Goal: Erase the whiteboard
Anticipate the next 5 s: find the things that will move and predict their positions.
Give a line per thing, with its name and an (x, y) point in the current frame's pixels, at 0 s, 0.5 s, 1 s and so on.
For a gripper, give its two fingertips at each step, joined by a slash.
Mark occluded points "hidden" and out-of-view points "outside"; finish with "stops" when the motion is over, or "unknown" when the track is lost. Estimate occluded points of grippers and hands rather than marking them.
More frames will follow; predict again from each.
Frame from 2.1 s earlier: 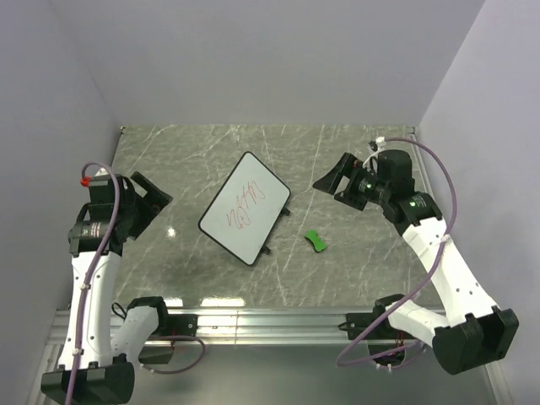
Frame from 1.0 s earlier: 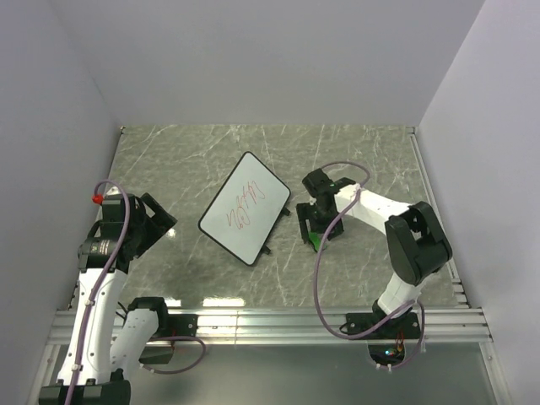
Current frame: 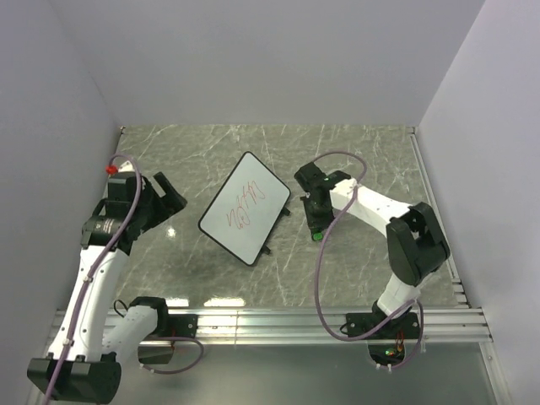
green bone-shaped eraser: (315, 229) (316, 217) (301, 212) (246, 183) (236, 183) (256, 199) (261, 201) (247, 180) (280, 197) (268, 188) (252, 179)
robot's left gripper: (160, 215)/(185, 200) (201, 190)/(218, 183) (224, 191)/(231, 189) (230, 191)/(230, 191) (227, 194)/(227, 194) (227, 195)/(228, 194) (230, 192)/(230, 192) stops
robot's right gripper: (317, 231)/(317, 231) (319, 220)/(319, 220) (306, 217)/(306, 217) (250, 187)/(250, 187) (236, 186)/(236, 186) (258, 203)/(258, 203) (263, 205)/(263, 205) (237, 179)/(237, 179) (281, 203)/(281, 203) (262, 182)/(262, 182) (251, 181)/(251, 181)

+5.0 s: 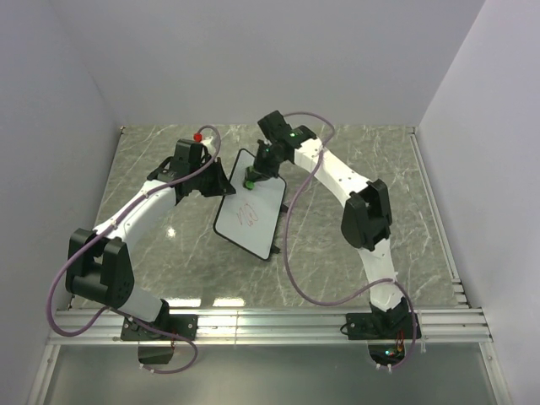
green bone-shaped eraser: (250, 178) (277, 189) (254, 173) (258, 186) (259, 216) (246, 202) (271, 219) (244, 183) (249, 202) (241, 217) (245, 232)
robot's right gripper: (251, 181)/(251, 181) (277, 194)/(277, 194) (253, 175)/(253, 175) (267, 198)/(267, 198) (256, 215)/(256, 215) (241, 199)/(241, 199) (274, 224)/(274, 224) (238, 177)/(238, 177) (250, 203)/(250, 203) (251, 226)/(251, 226) (232, 223)/(232, 223)

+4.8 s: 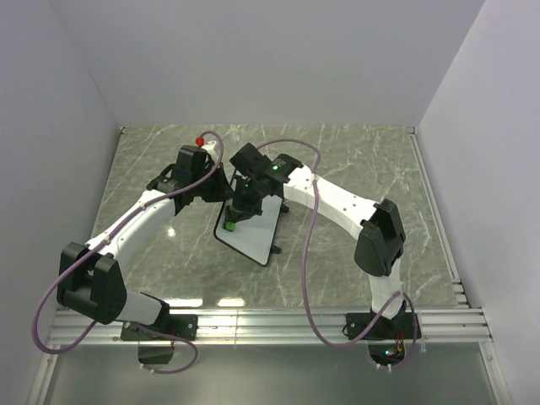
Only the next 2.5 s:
green bone-shaped eraser: (230, 219) (262, 247) (259, 224) (323, 232) (317, 237) (315, 238)
robot's left gripper: (234, 195)/(234, 195) (234, 195)/(234, 195) (236, 194)/(237, 194) (222, 203)/(236, 203) (208, 193)/(231, 191) (168, 174)/(200, 162)
robot's right gripper: (231, 220)/(231, 220) (262, 249)/(262, 249) (261, 225)/(261, 225) (324, 233)/(325, 233) (314, 227)/(341, 236) (322, 170)/(345, 178)

